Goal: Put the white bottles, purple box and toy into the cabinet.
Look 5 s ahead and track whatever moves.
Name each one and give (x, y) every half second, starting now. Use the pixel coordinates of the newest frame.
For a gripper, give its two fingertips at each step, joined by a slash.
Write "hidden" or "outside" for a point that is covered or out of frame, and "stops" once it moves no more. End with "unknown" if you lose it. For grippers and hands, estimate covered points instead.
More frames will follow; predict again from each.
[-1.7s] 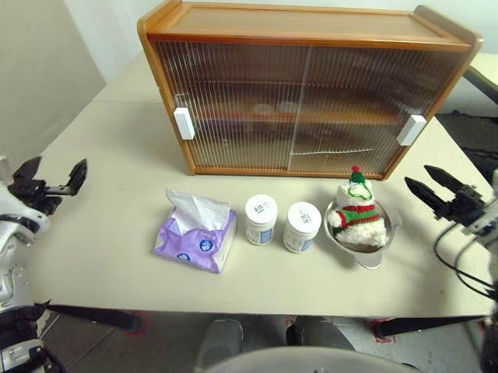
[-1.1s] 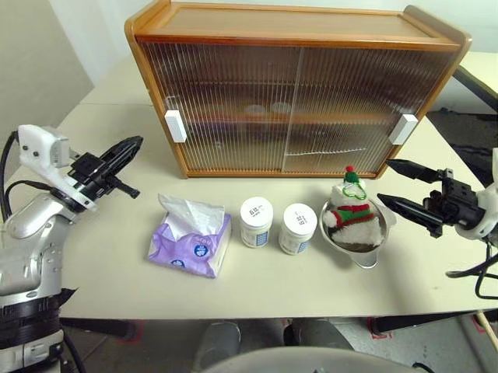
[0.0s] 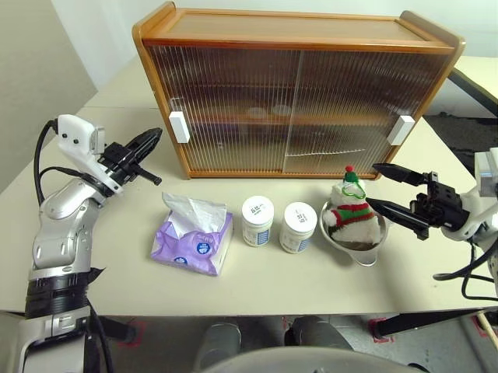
ribbed glass sliding door: (229, 110) (233, 110) (263, 111) (305, 112) (331, 111) (327, 111) (331, 113) (333, 114) (332, 114) (331, 113) (336, 114)
purple tissue pack: (192, 240) (191, 241) (191, 242) (190, 242) (186, 243) (183, 247) (185, 246) (186, 237) (186, 218) (185, 192) (196, 124)
left gripper: (159, 128)/(162, 130) (174, 126)/(176, 129) (201, 125)/(204, 128) (243, 126)/(246, 129) (260, 122)/(264, 127) (214, 113)/(224, 122) (155, 183)/(171, 191) (141, 220)/(157, 227) (154, 208)/(164, 214) (163, 186)/(169, 192) (174, 123)/(179, 128)
right gripper: (366, 199)/(372, 166) (366, 208)/(371, 173) (364, 207)/(371, 173) (362, 200)/(372, 167) (358, 193)/(369, 163) (351, 195)/(360, 163) (347, 194)/(354, 162) (346, 195)/(352, 162) stops

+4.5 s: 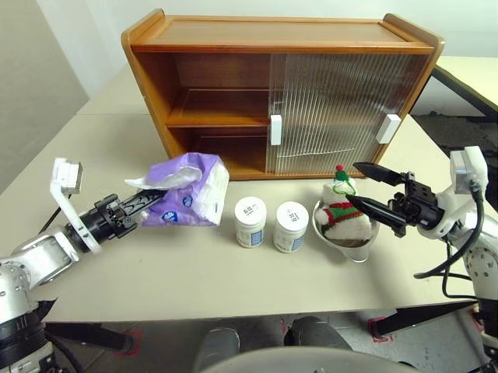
ribbed glass sliding door: (331, 113) (336, 114) (339, 114) (341, 114) (342, 114) (342, 115) (343, 115) (341, 115) (337, 114) stops
purple tissue pack: (185, 192) (196, 124) (205, 102) (218, 91) (223, 89) (226, 91) (230, 92) (225, 91) (217, 87) (212, 88) (213, 89)
left gripper: (163, 186)/(169, 192) (174, 123)/(179, 128) (181, 99)/(188, 106) (199, 90)/(207, 97) (196, 89)/(209, 93) (186, 95)/(205, 94) (217, 110)/(223, 112) (216, 102)/(221, 103) (209, 104)/(215, 109) (198, 147)/(212, 166) (209, 205)/(219, 237)
right gripper: (345, 196)/(352, 164) (345, 197)/(350, 161) (338, 200)/(342, 163) (334, 198)/(341, 163) (334, 199)/(341, 165) (334, 202)/(341, 166) (334, 204)/(339, 168) (331, 207)/(337, 172) (329, 209)/(336, 174) (332, 207)/(338, 172) (333, 207)/(338, 171)

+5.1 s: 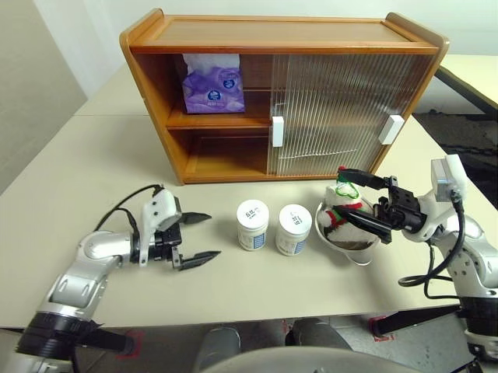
ribbed glass sliding door: (333, 115) (332, 115) (328, 114) (331, 114) (335, 114) (335, 114) (334, 113) (334, 114) (341, 115) stops
purple tissue pack: (213, 89) (212, 90) (209, 91) (213, 91) (216, 90) (217, 89) (219, 88) (216, 89) (222, 88) (224, 87) (226, 87)
white bottle: (252, 225) (252, 225) (250, 225) (238, 187) (230, 155) (230, 149) (230, 145) (228, 146) (233, 145) stops
left gripper: (212, 217)/(221, 252) (241, 218)/(248, 254) (255, 219)/(262, 249) (240, 185)/(254, 205) (224, 156)/(245, 167) (219, 151)/(244, 160) (217, 148)/(246, 156) (209, 156)/(239, 164) (212, 156)/(217, 158) (205, 150)/(209, 152) (203, 150)/(208, 152)
right gripper: (333, 207)/(338, 171) (333, 206)/(337, 171) (332, 205)/(337, 171) (329, 205)/(334, 170) (327, 206)/(332, 171) (327, 207)/(332, 172) (327, 207)/(332, 172) (327, 207)/(331, 172) (326, 206)/(331, 171) stops

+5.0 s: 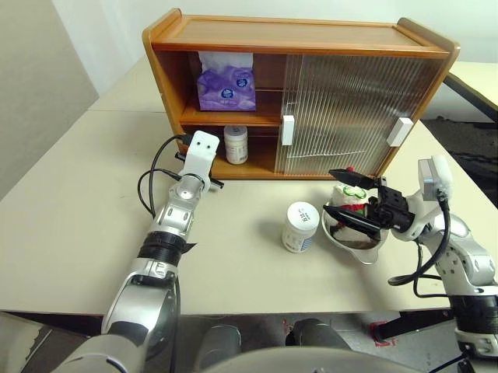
white bottle: (236, 144) (239, 143) (237, 143) (238, 143) (237, 143) (238, 142) (250, 142) (261, 141) stops
left gripper: (203, 150)/(208, 152) (208, 151)/(212, 153) (226, 149)/(230, 152) (222, 146)/(226, 148) (218, 143)/(222, 145) (226, 140)/(230, 142) (239, 140)/(243, 143) (250, 141)/(254, 143) (245, 143)/(253, 147) (225, 162)/(247, 177) (246, 198)/(257, 230)

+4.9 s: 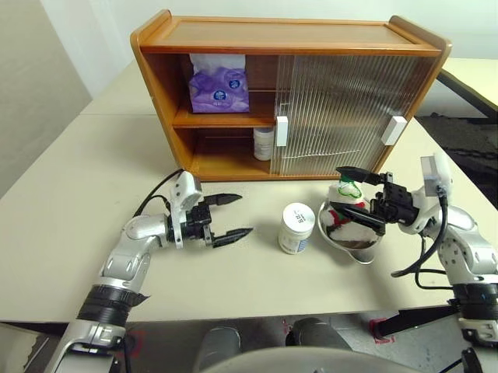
white bottle: (296, 228) (295, 228) (294, 227) (293, 227) (257, 192) (225, 155) (226, 151) (226, 147) (226, 146) (223, 148) (222, 148)
left gripper: (242, 197)/(254, 228) (260, 205)/(270, 238) (278, 213)/(286, 248) (293, 222)/(299, 253) (254, 190)/(268, 213) (218, 157)/(240, 169) (217, 154)/(240, 164) (216, 151)/(238, 158) (215, 150)/(237, 157) (209, 150)/(239, 157) (210, 160)/(238, 169)
right gripper: (329, 203)/(335, 169) (329, 204)/(335, 170) (329, 206)/(335, 171) (329, 207)/(335, 172) (325, 207)/(331, 172) (319, 208)/(324, 173) stops

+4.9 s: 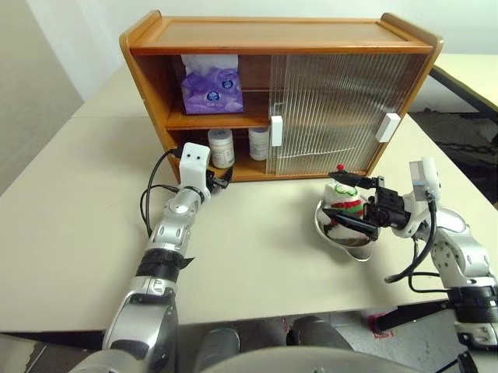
ribbed glass sliding door: (331, 113) (337, 115) (333, 115) (327, 114) (318, 114) (305, 113) (262, 114) (237, 115) (220, 116) (220, 115) (227, 114)
left gripper: (202, 159)/(233, 166) (240, 164)/(260, 179) (277, 149)/(288, 155) (293, 134)/(298, 136) (279, 128)/(284, 130) (266, 125)/(270, 128) (229, 124)/(234, 127) (204, 124)/(209, 127) (183, 126)/(188, 129) (189, 130)/(202, 138) (222, 157)/(244, 180)
right gripper: (322, 209)/(328, 174) (321, 210)/(327, 175) (321, 208)/(327, 173) (321, 208)/(327, 173) (319, 209)/(326, 174) (319, 209)/(325, 174) (317, 211)/(323, 175) (315, 211)/(321, 176) (315, 211)/(321, 176) (315, 211)/(320, 176) (337, 185)/(341, 163)

